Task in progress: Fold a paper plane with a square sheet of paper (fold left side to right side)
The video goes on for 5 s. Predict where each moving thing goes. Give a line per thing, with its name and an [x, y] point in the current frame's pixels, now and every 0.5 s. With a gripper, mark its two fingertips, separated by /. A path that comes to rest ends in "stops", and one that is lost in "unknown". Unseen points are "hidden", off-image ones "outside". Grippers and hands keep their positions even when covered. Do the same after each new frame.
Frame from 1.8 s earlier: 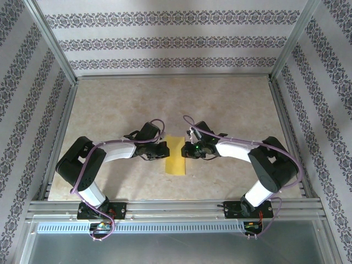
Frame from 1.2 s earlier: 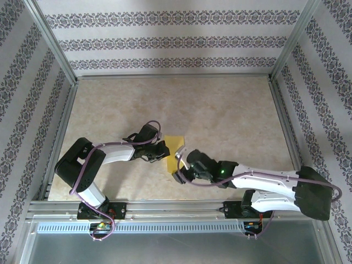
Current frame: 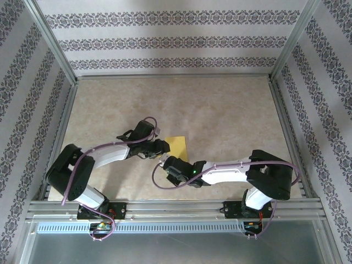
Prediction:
robot's left gripper: [165, 153]/[169, 151] [163, 144]/[166, 143] [173, 152]/[174, 151] stops
robot's right gripper: [171, 170]/[171, 170] [167, 169]/[167, 169] [167, 169]/[167, 169] [172, 164]/[172, 164] [176, 161]/[176, 161] stops

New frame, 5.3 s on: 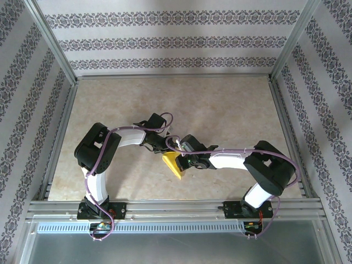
robot's left gripper: [174, 152]/[175, 152] [172, 148]/[174, 148] [159, 153]/[159, 152] [170, 160]/[170, 160] stops
robot's right gripper: [178, 162]/[178, 162] [177, 162]/[177, 162] [177, 162]/[177, 162] [176, 162]/[177, 162] [176, 162]/[177, 162] [176, 162]/[177, 162] [176, 161]/[177, 161] [179, 153]/[185, 152] [177, 172]/[178, 172] [176, 176]/[176, 176] [176, 177]/[176, 177]

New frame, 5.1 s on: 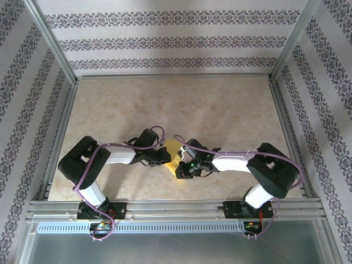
robot's left gripper: [171, 162]/[171, 161] [171, 162]/[171, 162] [171, 162]/[171, 161] [171, 161]/[171, 161] [171, 161]/[171, 161] [169, 159]/[170, 159] [170, 164]/[170, 164] [173, 166]/[173, 166] [172, 166]/[172, 166] [166, 161]/[167, 161] [154, 153]/[154, 153]

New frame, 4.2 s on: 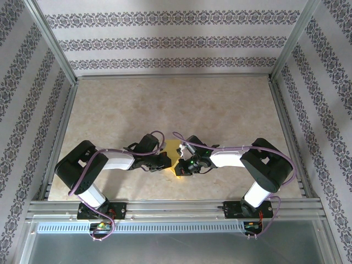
robot's left gripper: [171, 166]/[171, 166] [160, 157]/[160, 157] [158, 151]/[158, 151] [171, 162]/[171, 162] [169, 163]/[169, 163] [170, 162]/[170, 162] [170, 162]/[170, 162] [171, 162]/[171, 162] [172, 162]/[172, 162] [167, 145]/[170, 144] [155, 148]/[160, 146]
robot's right gripper: [176, 175]/[176, 175] [176, 175]/[176, 175] [176, 174]/[176, 174] [176, 174]/[177, 174] [176, 174]/[176, 174] [172, 168]/[172, 168] [173, 170]/[173, 170] [180, 175]/[180, 175] [188, 177]/[188, 177] [183, 158]/[190, 159] [178, 156]/[183, 156]

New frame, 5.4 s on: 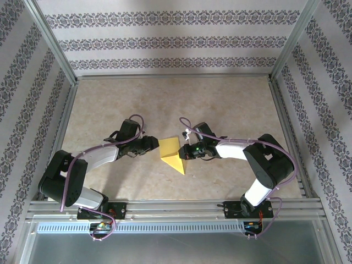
robot's left gripper: [154, 147]/[159, 145] [156, 149]/[161, 146] [162, 146]/[165, 144] [166, 142]/[169, 140] [169, 137]/[172, 135] [170, 136]/[173, 134] [169, 136]/[172, 134] [158, 136]/[161, 134] [154, 147]/[157, 144] [166, 154]/[170, 152] [173, 151]/[177, 149]
robot's right gripper: [178, 155]/[178, 155] [179, 150]/[179, 150] [180, 150]/[180, 150] [183, 150]/[191, 149] [178, 163]/[186, 159] [177, 164]/[184, 159] [180, 163]/[184, 160] [181, 164]/[182, 164] stops

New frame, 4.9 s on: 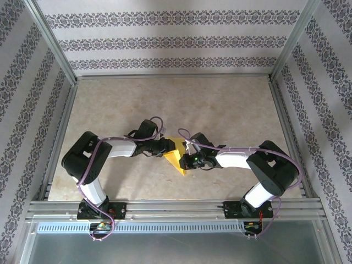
robot's left gripper: [172, 152]/[176, 149] [173, 151]/[177, 148] [173, 151]/[177, 149] [173, 151]/[177, 149] [173, 151]/[177, 149] [173, 151]/[177, 149] [172, 151]/[177, 149] [172, 151]/[177, 149] [171, 150]/[177, 148] [178, 144]/[180, 143] [179, 149]/[180, 148]
robot's right gripper: [180, 165]/[180, 165] [180, 165]/[181, 165] [178, 165]/[181, 164] [179, 155]/[183, 155] [178, 155]/[179, 155] [181, 155]/[181, 155] stops

